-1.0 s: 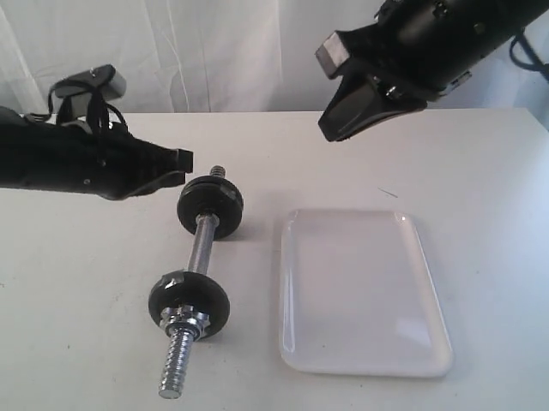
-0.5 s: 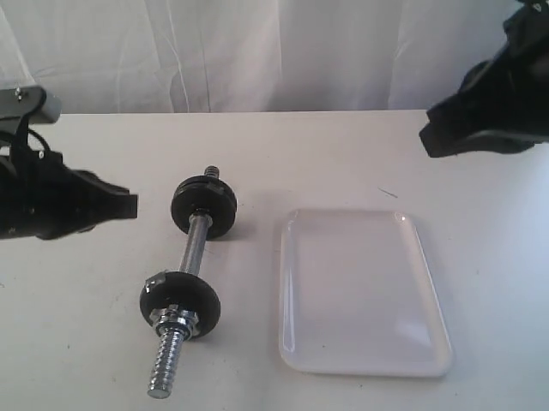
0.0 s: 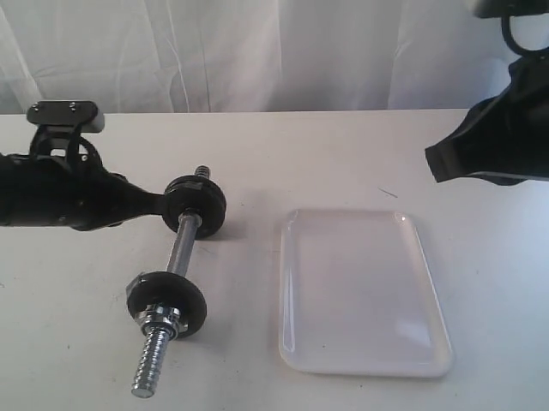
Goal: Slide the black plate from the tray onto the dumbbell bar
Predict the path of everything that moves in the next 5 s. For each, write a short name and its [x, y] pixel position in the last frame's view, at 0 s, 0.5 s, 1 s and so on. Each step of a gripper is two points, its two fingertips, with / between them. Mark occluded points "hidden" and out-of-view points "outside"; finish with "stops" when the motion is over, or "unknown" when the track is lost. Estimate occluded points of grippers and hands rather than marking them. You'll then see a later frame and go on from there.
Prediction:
robot's left gripper: [142, 202]/[145, 202] [168, 233]/[171, 233] [171, 239]/[174, 239] [173, 241]/[176, 241] [173, 242]/[176, 241] [171, 224]/[174, 224] [148, 188]/[151, 188] [35, 147]/[39, 148] [25, 141]/[28, 142] stops
robot's right gripper: [431, 165]/[433, 164] [438, 167]/[441, 166] [439, 168]/[442, 167] [439, 168]/[442, 167] [439, 168]/[442, 167] [439, 168]/[442, 167] [463, 174]/[466, 173] [498, 258]/[501, 256] [501, 261]/[504, 259] [543, 263]/[546, 262] outside

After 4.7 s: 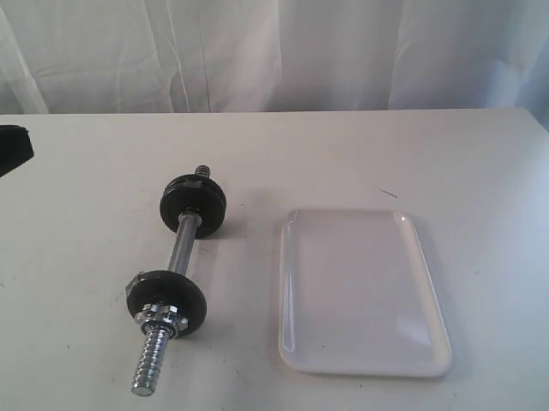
robot's left gripper: [25, 142]/[29, 142] [26, 142]/[29, 143] [26, 142]/[29, 143] [26, 142]/[29, 143] [5, 170]/[8, 172] outside outside outside outside stops

